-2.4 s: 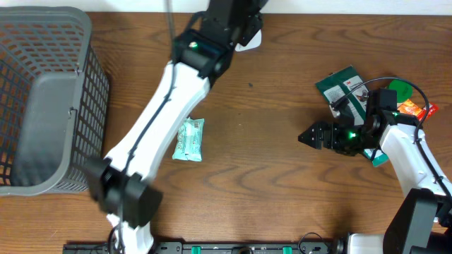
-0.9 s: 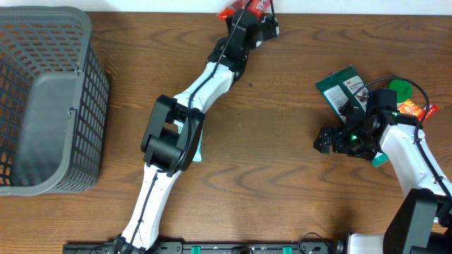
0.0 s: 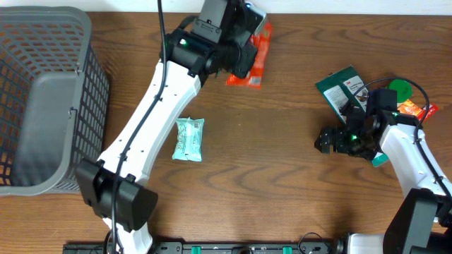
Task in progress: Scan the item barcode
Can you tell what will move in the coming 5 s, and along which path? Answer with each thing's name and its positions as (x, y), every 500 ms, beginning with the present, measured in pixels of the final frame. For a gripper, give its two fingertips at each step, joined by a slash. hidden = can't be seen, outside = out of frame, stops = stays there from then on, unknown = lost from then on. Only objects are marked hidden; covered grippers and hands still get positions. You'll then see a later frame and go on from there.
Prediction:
red snack packet: (250, 55) (285, 102) (325, 135) (326, 135) (325, 135) (335, 137) (353, 140) (356, 139) stops
mint green wipes pack: (189, 139) (189, 139) (189, 139) (189, 139) (189, 139) (189, 139) (189, 139) (196, 141) (208, 143) (208, 143) (203, 143)
dark green flat pouch: (363, 116) (363, 116) (363, 116) (363, 116) (363, 116) (367, 116) (372, 116) stops
red stick sachet: (420, 121) (420, 121) (420, 121) (420, 121) (420, 121) (423, 118) (428, 114) stops
robot's left gripper: (249, 58)/(250, 59) (283, 96)/(285, 96) (318, 122)/(342, 132) (229, 80)/(240, 81) (173, 99)/(175, 99) (176, 119)/(177, 119) (168, 125)/(170, 125) (195, 151)/(196, 151) (195, 125)/(196, 125) (189, 131)/(190, 131) (186, 133)/(187, 133)
robot's right gripper: (317, 143)/(346, 147) (343, 112)/(367, 127) (353, 112)/(377, 128) (332, 121)/(333, 121) (291, 127)/(291, 127) (330, 141)/(330, 141) (319, 137)/(325, 139) (298, 137)/(308, 140) (272, 131)/(276, 131) (218, 127)/(219, 127) (210, 142)/(210, 142)

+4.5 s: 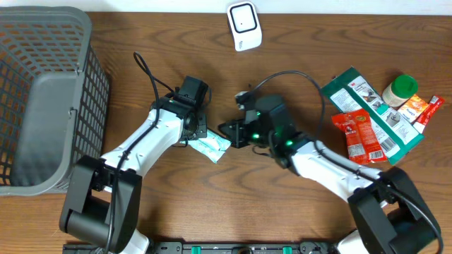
mint green wipes pack: (208, 143) (203, 143) (205, 146) (228, 155) (231, 156) (234, 157) (232, 156) (232, 156) (234, 157) (234, 158) (238, 154)
robot's left gripper: (189, 131)/(190, 131) (186, 133)/(187, 133) (182, 141)/(184, 141) (177, 129)/(180, 128) (200, 135)/(203, 135) (206, 137)/(210, 137) (216, 143)/(220, 143) (218, 146)/(223, 147) (218, 150)/(226, 151) stops
robot's right gripper: (218, 127)/(219, 127) (210, 142)/(210, 142) (216, 149)/(216, 149) (237, 144)/(240, 144) (237, 154)/(247, 154) (254, 165)/(254, 165) (250, 158)/(250, 158) (249, 151)/(259, 154) (244, 154)/(255, 157) (241, 155)/(250, 156) (240, 154)/(247, 155)

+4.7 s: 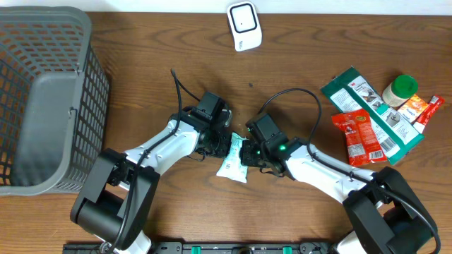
mint green wipes pack: (234, 158) (240, 151) (246, 144) hidden hidden hidden (234, 12) (237, 10) (249, 5) (248, 4) (248, 10)
robot's left gripper: (220, 150)/(228, 151) (221, 149)/(228, 150) (218, 135)/(226, 136) (167, 104)/(183, 102) (145, 103)/(169, 97) stops
robot's right gripper: (240, 154)/(249, 156) (243, 153)/(244, 153) (252, 142)/(252, 142) (263, 120)/(263, 120) (263, 41)/(263, 41) outside (234, 1)/(234, 1) (227, 14)/(227, 14) outside (239, 3)/(239, 3) (241, 10)/(241, 10)

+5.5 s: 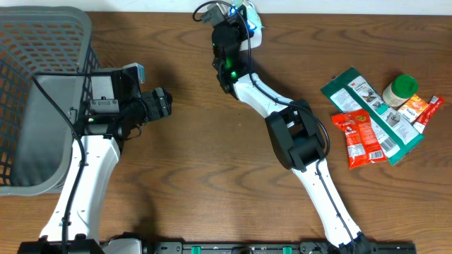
mint green wipes pack: (247, 16) (281, 35) (315, 54) (334, 68) (342, 79) (349, 90) (352, 94) stops
robot's right gripper: (245, 8)/(245, 8) (251, 9)/(251, 9) (310, 34)/(310, 34) (350, 75)/(355, 74) (340, 82)/(375, 78) (340, 81)/(376, 77) (340, 81)/(376, 77) (342, 80)/(377, 76) (394, 47)/outside (449, 115)/outside (405, 170)/outside

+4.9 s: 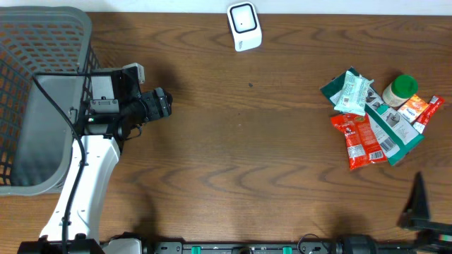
robot's left gripper: (144, 103)/(170, 97) (144, 103)/(170, 97) (144, 103)/(170, 97) (144, 103)/(170, 97) (144, 103)/(170, 97) (136, 100)/(164, 95) (92, 151)/(131, 150) (96, 171)/(133, 171) (97, 132)/(134, 137) (122, 135)/(152, 136) (128, 144)/(156, 143)
robot's right gripper: (421, 169)/outside (373, 144)/(430, 145) (345, 134)/(387, 135) (331, 143)/(369, 145) stops

